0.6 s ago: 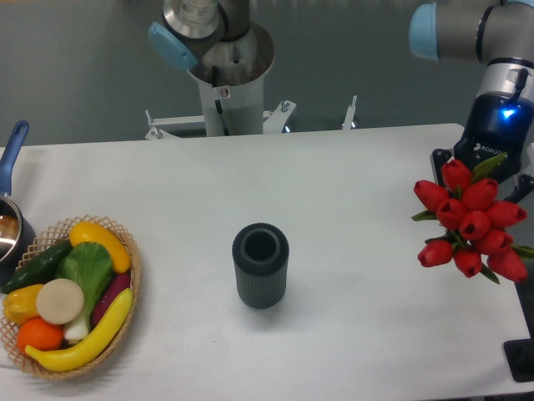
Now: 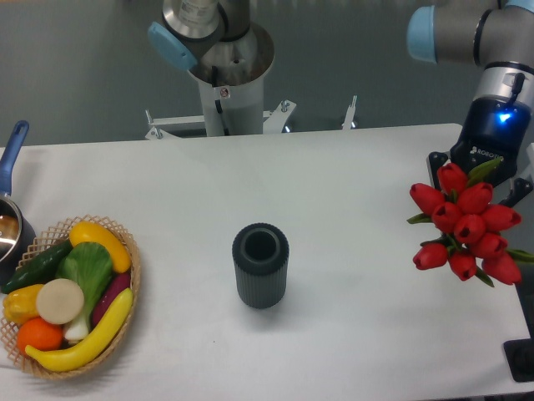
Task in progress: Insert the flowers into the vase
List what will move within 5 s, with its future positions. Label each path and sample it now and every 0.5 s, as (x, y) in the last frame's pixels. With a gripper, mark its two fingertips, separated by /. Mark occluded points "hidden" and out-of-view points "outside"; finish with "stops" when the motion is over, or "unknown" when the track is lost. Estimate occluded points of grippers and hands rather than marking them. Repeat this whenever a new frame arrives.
red tulip bouquet: (467, 225) (445, 235) (422, 245) (369, 197) (316, 149) (274, 147) (248, 157) (251, 178) (258, 199) (263, 215) (264, 228)
gripper: (466, 239)/(444, 231) (449, 255)/(428, 247) (425, 262)/(404, 252) (375, 239)/(354, 226) (317, 181)/(299, 166) (265, 181)/(249, 165) (249, 191)/(234, 175) (248, 204)/(233, 189) (260, 224)/(246, 209) (264, 238)/(250, 224) (267, 246)/(254, 233)

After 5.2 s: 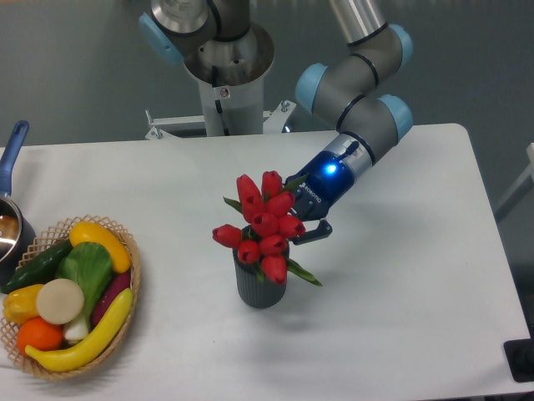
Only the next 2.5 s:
gripper: (267, 250)/(254, 236) (279, 258)/(249, 230) (287, 265)/(250, 229) (307, 257)/(266, 224) (372, 224)/(324, 201) (498, 165)/(434, 159)

